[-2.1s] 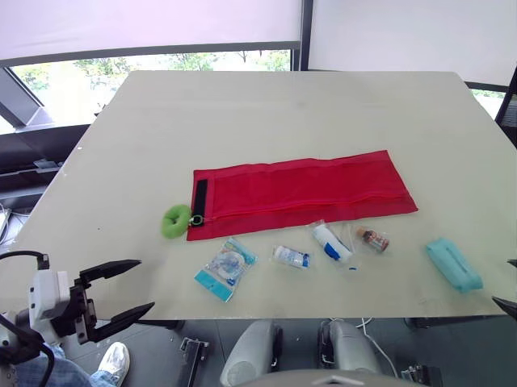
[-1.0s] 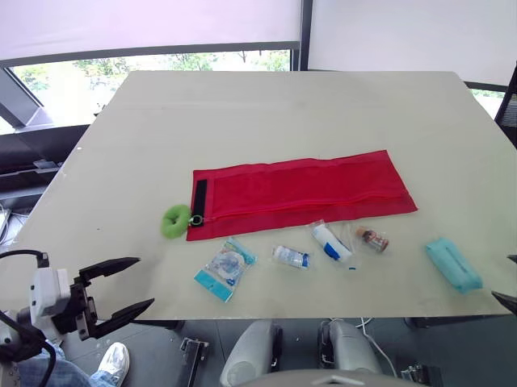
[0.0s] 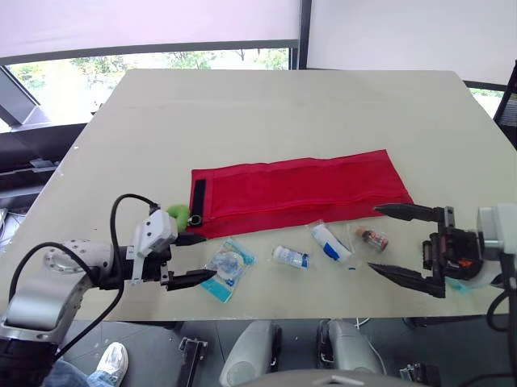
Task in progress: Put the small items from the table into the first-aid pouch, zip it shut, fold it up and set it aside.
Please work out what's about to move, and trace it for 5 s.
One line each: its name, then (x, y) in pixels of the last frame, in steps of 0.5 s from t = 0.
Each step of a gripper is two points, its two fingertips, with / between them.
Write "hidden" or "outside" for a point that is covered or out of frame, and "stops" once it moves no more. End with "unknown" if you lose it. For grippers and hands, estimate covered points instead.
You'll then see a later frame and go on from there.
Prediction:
clear and teal plastic packet: (225, 269) (226, 269) (226, 270) (232, 277) (240, 261) (256, 218) (297, 141) (314, 120) (319, 127) (325, 141) (339, 171)
left gripper: (207, 238)/(217, 273) (216, 243)/(229, 271) (218, 250)/(226, 282) (224, 265)/(227, 282) (233, 250)/(235, 253) (248, 204)/(249, 207) (282, 129)/(284, 132) (296, 112)/(298, 115) (299, 128)/(301, 131) (282, 143)/(287, 150) (245, 157)/(257, 174)
right gripper: (372, 208)/(367, 263) (366, 212)/(360, 269) (366, 211)/(360, 269) (364, 208)/(358, 267) (361, 203)/(354, 262) (354, 193)/(343, 244) (331, 164)/(313, 189) (304, 133)/(301, 135) (311, 120)/(309, 123) (318, 135)/(316, 138) (331, 169)/(329, 171)

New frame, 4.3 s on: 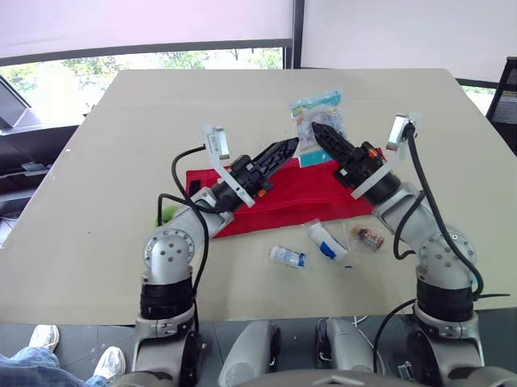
red first-aid pouch: (295, 193) (295, 193) (295, 193) (295, 193) (295, 193) (295, 193) (295, 193) (296, 193) (314, 188) (336, 182) (338, 179)
clear and teal plastic packet: (320, 128) (333, 159) (347, 190) (366, 201) (366, 210) (358, 216) (356, 214) (353, 212) (329, 214) (299, 217) (293, 214)
left gripper: (297, 137)/(299, 140) (260, 152)/(269, 164) (223, 166)/(240, 188) (199, 184)/(216, 214) (201, 188)/(213, 219) (210, 190)/(219, 216) (216, 199)/(221, 215) (221, 209)/(223, 214) (243, 204)/(244, 207) (269, 195)/(270, 198) (277, 195)/(278, 197)
right gripper: (313, 122)/(311, 124) (326, 155)/(324, 158) (339, 189)/(337, 191) (360, 202)/(358, 205) (359, 211)/(357, 214) (350, 216)/(349, 218) (348, 214)/(347, 216) (346, 212)/(345, 214) (322, 213)/(320, 215) (292, 214)/(290, 217) (286, 209)/(284, 212)

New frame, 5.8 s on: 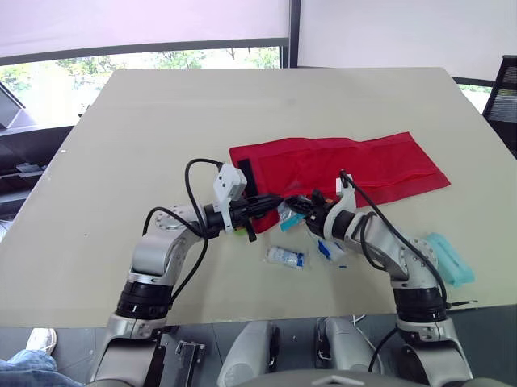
red first-aid pouch: (333, 175) (330, 174) (328, 168) (322, 169) (321, 170) (312, 173) (303, 176) (294, 179) (285, 182) (274, 184) (273, 185)
clear and teal plastic packet: (292, 206) (288, 192) (283, 189) (278, 189) (271, 190) (256, 193) (241, 196) (226, 198) (212, 201) (199, 196) hidden
left gripper: (283, 198)/(284, 200) (285, 202)/(286, 204) (284, 200)/(284, 202) (282, 201)/(283, 203) (276, 201)/(277, 203) (261, 203)/(262, 206) (246, 206)/(247, 209) (231, 209)/(232, 212) (217, 211)/(217, 214) (199, 190)/(202, 210) (245, 177)/(247, 208)
right gripper: (286, 199)/(284, 202) (288, 191)/(286, 194) (281, 191)/(279, 194) (280, 193)/(279, 196) (284, 193)/(282, 196) (295, 198)/(293, 200) (306, 202)/(305, 205) (317, 206)/(316, 209) (329, 210)/(327, 214) (375, 200)/(358, 226) (391, 199)/(368, 234)

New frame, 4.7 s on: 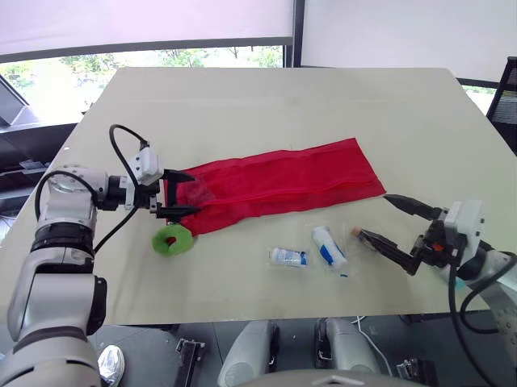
red first-aid pouch: (273, 185) (273, 185) (274, 185) (284, 191) (291, 196) (293, 197) (294, 197) (295, 195) (295, 194) (292, 194) (290, 194)
clear and teal plastic packet: (197, 194) hidden hidden hidden hidden hidden (215, 195) (216, 196) (217, 198) hidden hidden
large wrapped bandage roll: (330, 248) (330, 248) (330, 248) (331, 249) (333, 252) (335, 255) (338, 258) stops
left gripper: (196, 178)/(202, 209) (277, 176)/(276, 207) (279, 183)/(280, 195) (287, 194)/(289, 198) (287, 196)/(289, 199) (279, 191)/(281, 194) (271, 187)/(273, 189) (279, 190)/(281, 193) (289, 197)/(290, 200) (283, 199)/(285, 201) (280, 197)/(282, 200)
right gripper: (382, 196)/(359, 230) (397, 201)/(374, 237) (404, 199)/(379, 236) (406, 195)/(381, 232) (406, 194)/(380, 230) (405, 195)/(378, 231) (404, 196)/(377, 231) (408, 207)/(382, 243) (437, 232)/(414, 274) (470, 248)/(449, 300) (431, 242)/(409, 289)

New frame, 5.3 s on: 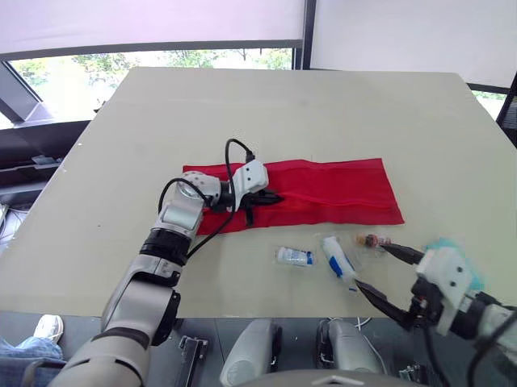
red first-aid pouch: (292, 195) (296, 195) (296, 195) (303, 193) (308, 194) (314, 199) (315, 201) (312, 200) (307, 196) stops
large wrapped bandage roll: (338, 259) (338, 259) (338, 250) (320, 217) (311, 206) hidden hidden (293, 185) (290, 184) stops
left gripper: (282, 197)/(284, 199) (287, 196)/(288, 198) (287, 196)/(288, 198) (296, 190)/(297, 192) (303, 189)/(304, 191) (307, 190)/(308, 193) (305, 193)/(306, 195) (303, 193)/(304, 195) (299, 190)/(300, 193) stops
right gripper: (379, 244)/(354, 279) (354, 259)/(329, 286) (349, 268)/(347, 270) (330, 230)/(327, 233) (314, 208)/(311, 211) (300, 193)/(298, 196) (295, 193)/(291, 196) (319, 199)/(311, 207) (376, 211)/(358, 231) (410, 218)/(387, 246) outside

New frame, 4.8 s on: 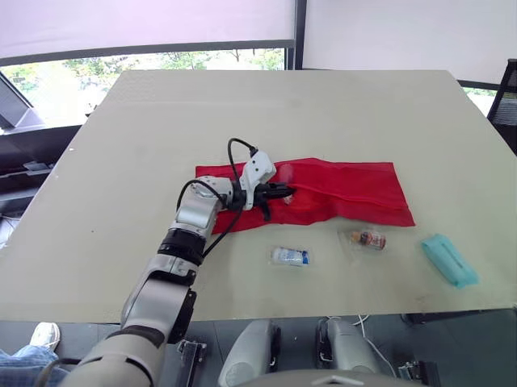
red first-aid pouch: (305, 194) (305, 193) (305, 193) (305, 193) (302, 191) (302, 191) (304, 191) (306, 192) (306, 192) (319, 186) (322, 189)
large wrapped bandage roll: (288, 183) (288, 183) (288, 183) (288, 183) (284, 181) (284, 181) (286, 181) (289, 181) (288, 182) (296, 182) (299, 184)
small wrapped bandage roll: (290, 256) (292, 256) (293, 256) (293, 256) (293, 256) (293, 256) (309, 229) (313, 198) (311, 180) (314, 175) (316, 178)
left gripper: (296, 189)/(296, 191) (295, 189)/(296, 191) (294, 189)/(295, 191) (294, 189)/(295, 191) (291, 188)/(292, 190) (292, 188)/(293, 190) (295, 188)/(296, 190) (299, 190)/(300, 193) (304, 190)/(305, 193) (307, 191)/(308, 193) (309, 195)/(310, 198)
right gripper: outside outside (498, 258)/(485, 314) (425, 238)/(410, 289) (335, 233)/(324, 280) (306, 239)/(295, 277) (314, 230)/(311, 235) (317, 201)/(313, 204) (313, 183)/(310, 185) (317, 182)/(313, 185) (322, 187)/(313, 193)

